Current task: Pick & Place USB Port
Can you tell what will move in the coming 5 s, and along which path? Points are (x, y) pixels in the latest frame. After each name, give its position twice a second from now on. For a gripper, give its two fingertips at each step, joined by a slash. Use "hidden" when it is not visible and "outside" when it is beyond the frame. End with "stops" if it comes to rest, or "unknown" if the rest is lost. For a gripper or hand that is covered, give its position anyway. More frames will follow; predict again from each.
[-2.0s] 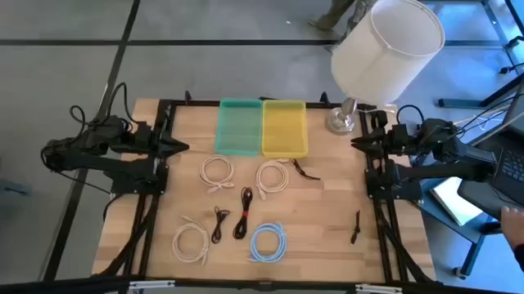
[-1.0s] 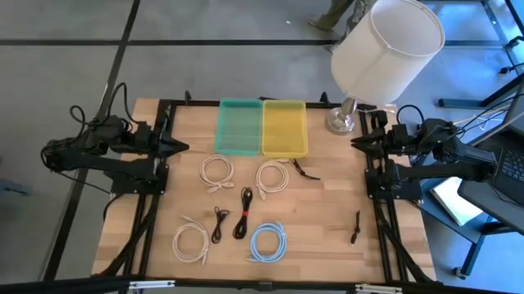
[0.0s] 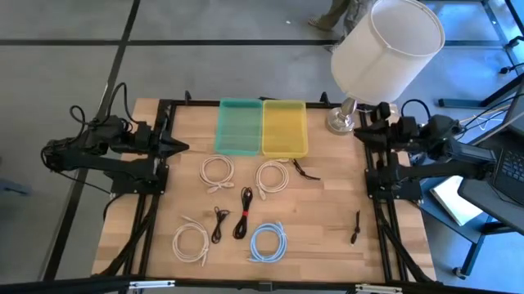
robot's left gripper: (190, 148)/(190, 148) (190, 148)/(190, 148) (190, 147)/(190, 147) (179, 128)/(179, 128) (209, 132)/(209, 132) (226, 170)/(226, 170) (210, 195)/(210, 195) (211, 184)/(211, 184) (211, 180)/(211, 180) stops
robot's right gripper: (353, 133)/(353, 129) (351, 127)/(351, 123) (360, 114)/(360, 111) (352, 114)/(351, 111) (355, 135)/(354, 131) (357, 178)/(357, 176) (341, 235)/(342, 234) (341, 229)/(343, 228) (359, 227)/(367, 224) (354, 229)/(362, 226) (356, 226)/(358, 225)

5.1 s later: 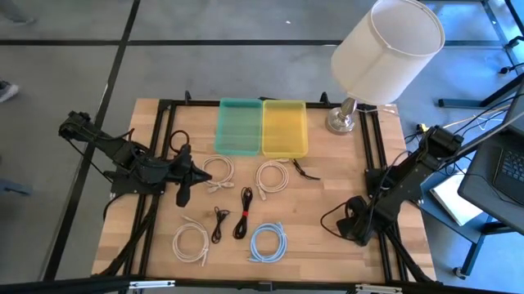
short black USB cable: hidden (359, 222) (327, 179) (294, 136) (282, 122) (283, 127) (285, 129) stops
robot's right gripper: (355, 226)/(356, 225) (355, 210)/(355, 210) (287, 178)/(287, 177) (272, 126)/(272, 126) (281, 115)/(281, 115) (285, 123)/(285, 123) (290, 124)/(291, 123) (288, 124)/(292, 120) (302, 161)/(306, 153) (313, 184)/(318, 177) (309, 184)/(313, 178)

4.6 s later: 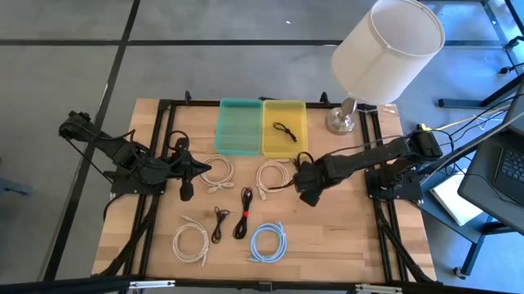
short black USB cable: (305, 171) hidden hidden hidden (305, 172) (300, 174) (290, 153) (280, 116) (283, 132) (283, 138) (282, 142)
robot's right gripper: (313, 186)/(317, 179) (310, 184)/(314, 177) (309, 179)/(311, 171) (312, 168)/(315, 160) (315, 172)/(316, 169) (312, 169)/(312, 169) (293, 143)/(293, 143) (292, 125)/(292, 125) (295, 140)/(295, 140) (294, 140)/(294, 140) (287, 137)/(292, 134)

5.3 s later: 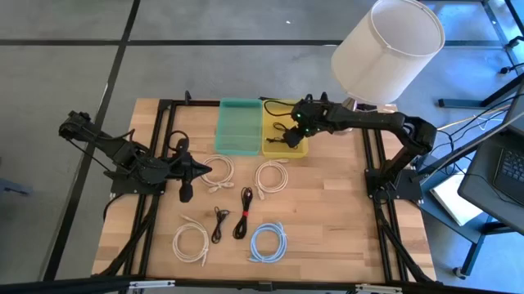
thin looped black cable: (219, 225) (219, 225) (219, 225) (219, 225) (219, 225) (219, 225) (221, 223) (224, 220) (228, 217) (239, 194) (251, 156)
robot's left gripper: (212, 170)/(212, 170) (212, 169)/(212, 169) (211, 169)/(211, 169) (208, 173)/(208, 173) (199, 216)/(199, 216) (208, 230)/(208, 230) (217, 223)/(220, 228) (219, 227)/(224, 232) (222, 226)/(223, 227) (243, 202)/(243, 202) (255, 169)/(255, 170)
robot's right gripper: (292, 134)/(297, 130) (294, 129)/(298, 126) (298, 137)/(299, 135) (308, 168)/(308, 167) (306, 189)/(306, 189) (307, 190)/(307, 190) (311, 199)/(311, 199) (314, 202)/(314, 201) (314, 201)/(314, 201) (310, 194)/(310, 194) (288, 152)/(289, 148)

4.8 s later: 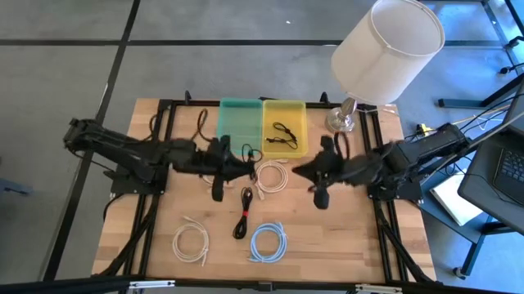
thin looped black cable: (251, 163) (251, 146) (252, 131) (252, 131) (252, 132) (254, 134) (280, 122) (293, 130) (288, 127) (286, 128) (284, 129)
robot's left gripper: (254, 170)/(254, 171) (255, 158)/(254, 159) (256, 135)/(255, 135) (257, 138)/(257, 139) (258, 138)/(257, 139) (257, 140)/(256, 142) (258, 132)/(253, 146) (228, 117)/(227, 131) (219, 118)/(219, 132) stops
robot's right gripper: (292, 170)/(292, 168) (282, 145)/(285, 136) (268, 156)/(270, 145) (262, 152)/(264, 142) (257, 149)/(258, 139) (254, 146)/(254, 145) (279, 127)/(279, 126) (303, 139)/(303, 139) (294, 135)/(294, 135) (284, 139)/(284, 139) (287, 138)/(288, 137)

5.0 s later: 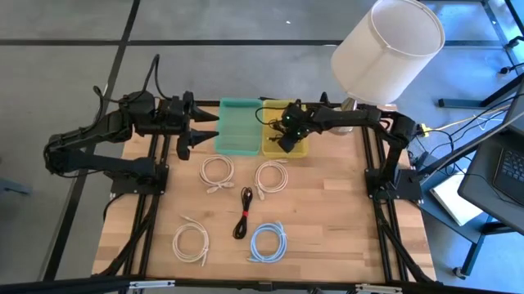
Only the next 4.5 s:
black cable with red tie: (243, 213) (243, 213) (243, 213) (243, 213) (243, 213) (243, 213) (246, 211) (252, 195) (257, 171) (263, 147)
robot's left gripper: (219, 119)/(219, 133) (219, 122)/(218, 135) (215, 131)/(214, 143) (205, 174)/(210, 180) (229, 204)/(237, 208) (239, 211)/(246, 214) (245, 210)/(251, 212) (248, 207)/(248, 207) (250, 162)/(250, 163) (261, 143)/(261, 144)
robot's right gripper: (287, 138)/(288, 137) (284, 135)/(291, 127) (292, 166)/(294, 159) (307, 169)/(309, 162) (309, 166)/(310, 159) (310, 169)/(311, 162) (312, 167)/(313, 160) (312, 167)/(313, 160) (310, 166)/(311, 159) (288, 154)/(290, 144)

